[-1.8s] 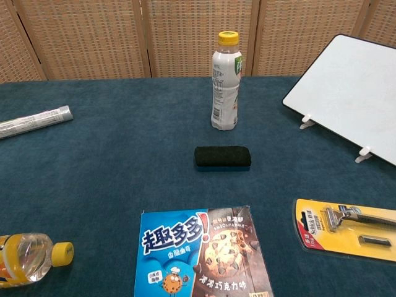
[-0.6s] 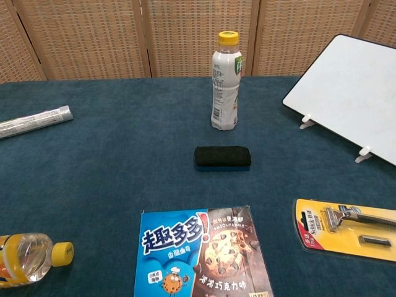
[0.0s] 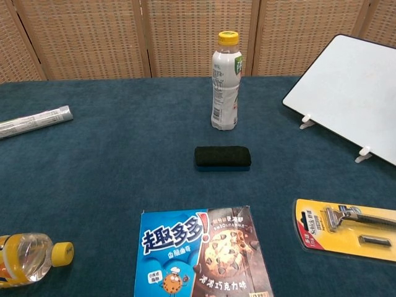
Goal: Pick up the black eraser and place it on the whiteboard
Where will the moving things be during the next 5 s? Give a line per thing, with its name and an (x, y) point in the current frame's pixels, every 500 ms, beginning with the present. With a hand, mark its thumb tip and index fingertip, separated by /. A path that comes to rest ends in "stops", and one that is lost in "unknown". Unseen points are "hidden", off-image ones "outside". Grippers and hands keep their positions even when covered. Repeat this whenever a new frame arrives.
right robot hand: outside outside (359, 150)/(334, 92) (302, 157)/(286, 111) (269, 163)/(257, 121) (244, 168)/(236, 129) (232, 168)/(227, 130) (228, 170)/(224, 134) (230, 174)/(227, 141) (227, 177)/(224, 148) (224, 173)/(224, 151)

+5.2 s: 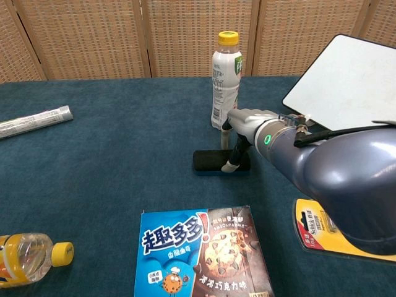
black eraser with blue base: (222, 162) (228, 163) (242, 151) (278, 121) (334, 89) (380, 77) (395, 80) (389, 93) (388, 83) (395, 82) (395, 87)
right robot hand: (223, 170)/(225, 152) (230, 170)/(231, 152) (243, 158)/(245, 139) (279, 127)/(282, 109) (333, 96)/(339, 76) (379, 87)/(383, 64) (395, 91)/(395, 67) (385, 105)/(395, 80) (384, 96)/(395, 72) (394, 95)/(395, 71) (393, 99)/(395, 76)

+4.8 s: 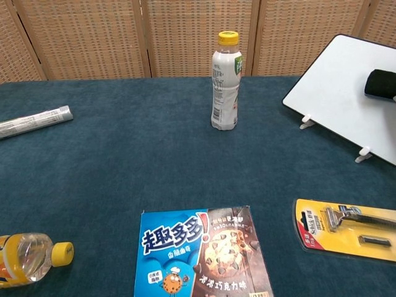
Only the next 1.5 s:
right robot hand: (394, 98)/(395, 75) (393, 99)/(395, 76) (389, 98)/(395, 74) (378, 95)/(395, 67)

